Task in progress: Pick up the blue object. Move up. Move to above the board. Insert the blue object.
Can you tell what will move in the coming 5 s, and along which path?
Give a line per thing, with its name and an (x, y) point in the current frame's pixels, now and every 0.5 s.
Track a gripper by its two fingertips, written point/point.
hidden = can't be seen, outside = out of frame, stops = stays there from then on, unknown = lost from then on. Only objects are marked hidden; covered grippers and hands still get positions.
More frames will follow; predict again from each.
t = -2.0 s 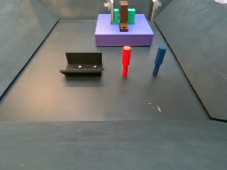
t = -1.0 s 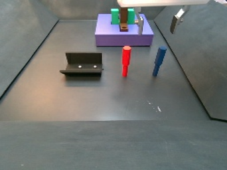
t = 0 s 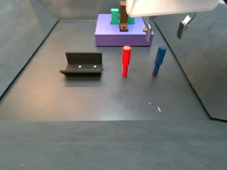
blue peg: (160, 60) (160, 60) (160, 60) (160, 60) (160, 60) (165, 60) (165, 60) (165, 60) (166, 54) (173, 32) (185, 1)
gripper: (148, 39)/(177, 37) (145, 46)/(174, 44) (148, 55)/(176, 53) (152, 57)/(180, 54) (151, 58)/(178, 56) (158, 58)/(171, 57) (159, 58)/(171, 58) (158, 57)/(171, 57) (158, 56)/(171, 55) (167, 21)/(182, 21) outside

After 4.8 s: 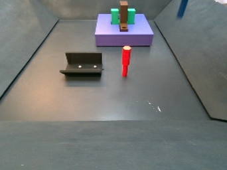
blue peg: (185, 1) hidden hidden hidden hidden hidden hidden hidden (123, 2) stops

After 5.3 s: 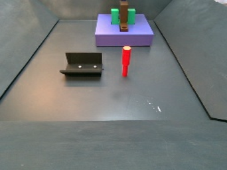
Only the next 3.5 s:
blue peg: (123, 2) (122, 3) (122, 3) (122, 3) (122, 3) (122, 4) (121, 7) (122, 10)
gripper: outside outside outside outside outside outside (117, 6)/(125, 5) (116, 9)/(123, 9)

